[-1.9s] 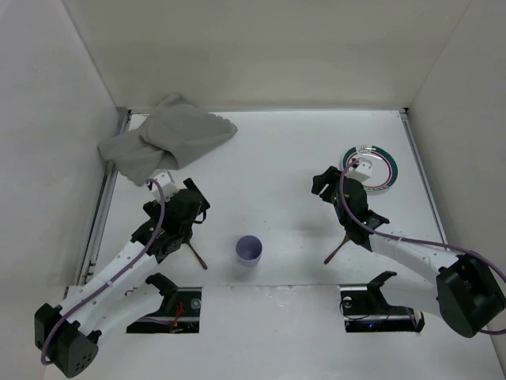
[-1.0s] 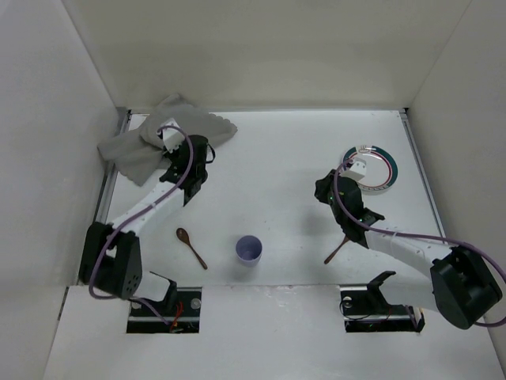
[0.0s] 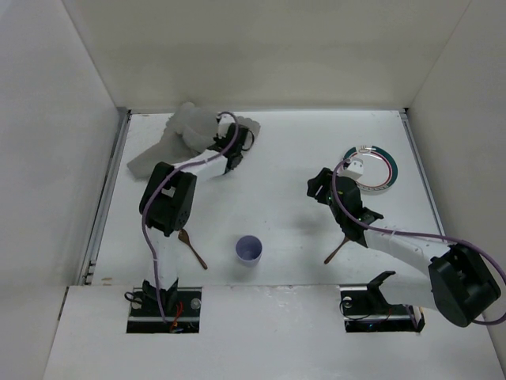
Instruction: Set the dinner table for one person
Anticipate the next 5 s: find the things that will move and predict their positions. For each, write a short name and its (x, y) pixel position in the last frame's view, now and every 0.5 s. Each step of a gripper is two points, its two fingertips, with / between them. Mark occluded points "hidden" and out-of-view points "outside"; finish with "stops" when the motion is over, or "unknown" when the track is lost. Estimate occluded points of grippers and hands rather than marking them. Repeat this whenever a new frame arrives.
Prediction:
grey cloth placemat: (192, 141) (227, 163) (227, 163) (227, 163) (227, 163) (227, 163) (227, 164) (226, 165) (235, 162) (248, 144) (249, 154)
robot's left gripper: (227, 154)/(230, 154) (208, 180)/(225, 179) (203, 150)/(225, 146) (207, 153)/(226, 155) (203, 157)/(207, 157) (181, 176)/(194, 170) (174, 178)/(196, 164) (192, 168)/(197, 165) (182, 145)/(185, 143) (191, 120)/(194, 118) (167, 151)/(177, 139)
robot's right gripper: (309, 180)/(323, 185) (305, 180)/(322, 185) (301, 184)/(317, 189) (295, 183)/(313, 189) (276, 195)/(293, 201) (272, 190)/(281, 197) (270, 186)/(281, 196) (272, 190)/(276, 193) (287, 158)/(288, 158) (289, 132)/(289, 132) (296, 134)/(296, 135)

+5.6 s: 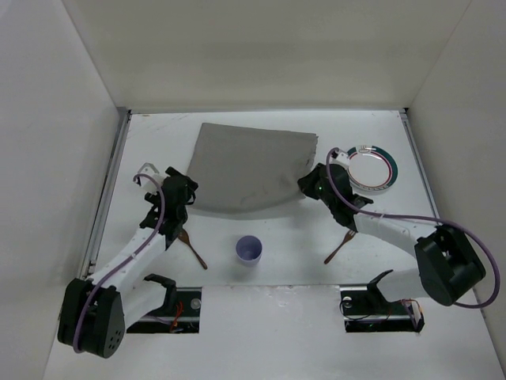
grey cloth placemat: (250, 167) (250, 167) (251, 166) (253, 143) (254, 97) (251, 119) (251, 166) (251, 166) (263, 168) (269, 169) (269, 169)
robot's left gripper: (173, 192)/(187, 178) (177, 207)/(190, 192) (183, 197)/(185, 194) (184, 155)/(186, 153) (180, 69)/(182, 67) (183, 196)/(187, 191) (166, 194)/(176, 180) (178, 199)/(182, 194) (196, 200)/(198, 198) (189, 205)/(204, 194) (196, 196)/(216, 188)
robot's right gripper: (300, 180)/(301, 180) (300, 183)/(300, 183) (301, 184)/(301, 184) (310, 164)/(310, 164) (320, 70)/(320, 70) (304, 181)/(305, 181) (305, 180)/(319, 185) (304, 205)/(315, 210) (325, 203)/(325, 204) (336, 187)/(348, 197) (379, 188)/(384, 198)

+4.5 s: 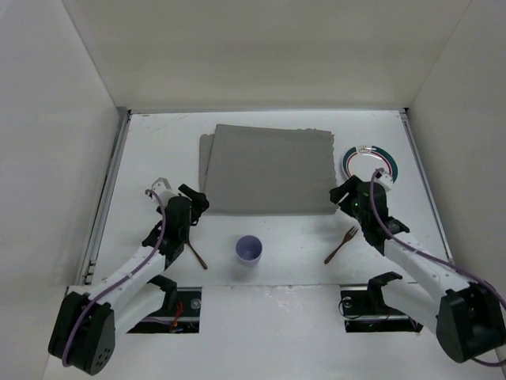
green-rimmed white plate: (369, 168) (369, 168) (368, 165) (357, 150) (265, 166) stops
purple cup: (249, 250) (249, 250) (249, 250) (249, 250) (249, 250) (249, 250) (249, 250) (249, 250) (251, 252) (273, 215) (300, 166)
robot's left gripper: (189, 206)/(203, 195) (196, 195)/(216, 187) (197, 199)/(216, 190) (198, 198)/(216, 188) (199, 198)/(216, 188) (200, 200)/(217, 190) (204, 198)/(215, 192) stops
robot's right gripper: (332, 191)/(345, 200) (381, 188)/(386, 198) (380, 185)/(380, 185) (375, 157)/(375, 157) (290, 170)/(290, 170) (289, 173)/(290, 174) (296, 168)/(301, 170) (257, 228)/(268, 223) (257, 245)/(264, 241) (281, 192)/(282, 192) (322, 139)/(323, 140)

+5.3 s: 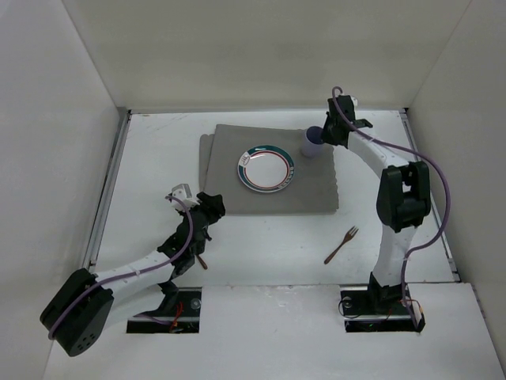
robot's left gripper: (207, 200)/(219, 195) (207, 201)/(219, 195) (234, 200)/(247, 200) (308, 234)/(319, 246) (324, 244)/(335, 257) (334, 249)/(338, 254) (307, 239)/(310, 242) (226, 171)/(230, 172) (226, 178)/(229, 179) (217, 180)/(231, 181) (216, 174)/(237, 172)
robot's right gripper: (326, 140)/(327, 140) (324, 139)/(330, 141) (334, 119)/(350, 125) (362, 180)/(364, 181) (362, 177)/(365, 180) (362, 175)/(365, 178) (361, 171)/(369, 179) (353, 177)/(362, 186) (345, 180)/(355, 188) (343, 179)/(354, 187) (324, 181)/(325, 181)

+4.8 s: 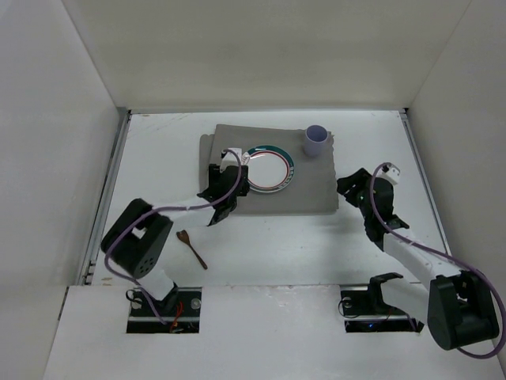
wooden spoon: (191, 248) (191, 248) (191, 248) (192, 248) (195, 249) (263, 196) (301, 176) stops
robot's left gripper: (220, 179)/(239, 181) (177, 175)/(195, 166) (164, 184)/(183, 173) (160, 184)/(178, 173) (159, 183)/(177, 172) (170, 182)/(189, 172) (209, 189)/(231, 185) (216, 194)/(237, 190) (215, 195)/(236, 191) (194, 202)/(216, 195) (169, 213)/(189, 199)
robot's right gripper: (339, 179)/(349, 187) (257, 197)/(261, 196) (193, 246)/(203, 239) (195, 254)/(203, 248) (200, 252)/(201, 252) (258, 203)/(259, 203) (302, 182)/(303, 182) (303, 180)/(304, 180) (298, 181)/(310, 184) (330, 166)/(346, 172) (358, 178)/(370, 189)

